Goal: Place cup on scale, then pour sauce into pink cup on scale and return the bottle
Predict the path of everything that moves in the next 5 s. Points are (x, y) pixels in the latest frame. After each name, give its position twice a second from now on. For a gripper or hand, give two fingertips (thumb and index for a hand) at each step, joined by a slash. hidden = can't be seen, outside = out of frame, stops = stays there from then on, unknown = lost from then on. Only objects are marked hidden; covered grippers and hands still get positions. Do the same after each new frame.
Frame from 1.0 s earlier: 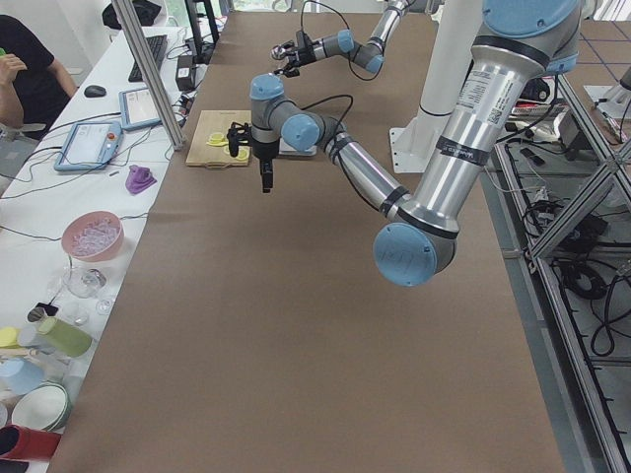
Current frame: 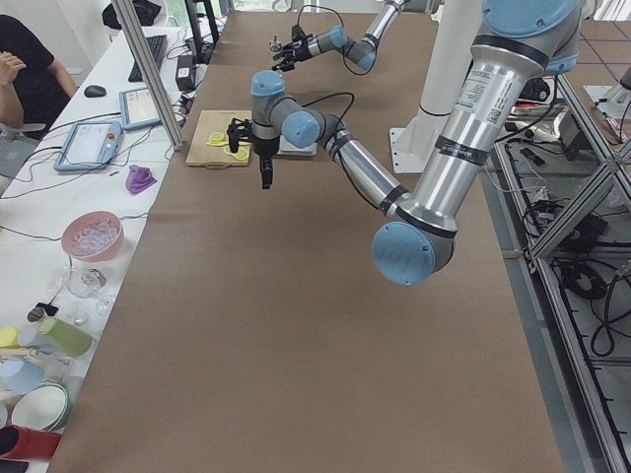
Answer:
robot's right gripper: (274, 68)/(274, 59) (281, 72)/(281, 63) (283, 73)/(284, 65) (282, 72)/(284, 65) (283, 72)/(284, 64) (283, 73)/(285, 65) (284, 74)/(285, 66) (284, 74)/(285, 65) (285, 75)/(286, 63) (287, 72)/(288, 60) (294, 65)/(295, 53)

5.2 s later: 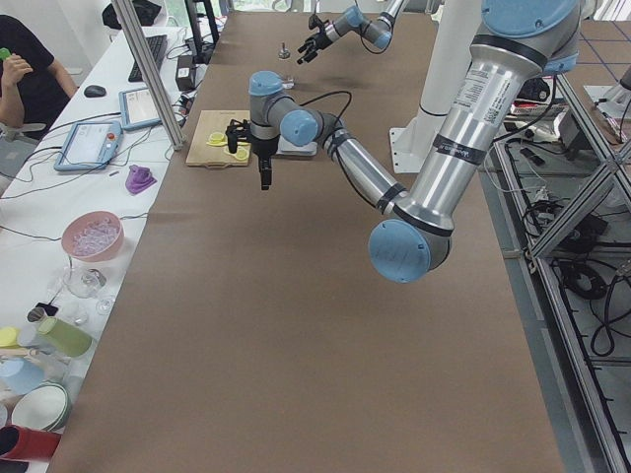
hand on the left: (14, 57)/(32, 70) (14, 57)/(32, 70) (14, 57)/(32, 70) (14, 57)/(32, 70) (14, 58)/(32, 70) (15, 58)/(32, 71) (16, 58)/(32, 70) (19, 58)/(32, 65) (34, 67)/(44, 75) (49, 77)/(58, 86) (42, 71)/(51, 75)
robot's left gripper: (265, 190)/(263, 170) (265, 192)/(263, 172) (265, 191)/(262, 171) (264, 188)/(262, 168) (242, 196)/(244, 175) (204, 235)/(213, 209) (195, 292)/(206, 261) (210, 318)/(218, 285) (217, 326)/(221, 292) (221, 332)/(224, 298) (230, 335)/(232, 301)
robot's right gripper: (299, 63)/(300, 52) (312, 51)/(312, 41) (308, 30)/(307, 21) (292, 11)/outside (280, 5)/outside (280, 6)/outside (288, 8)/outside (293, 6)/outside (306, 10)/(309, 2) stops

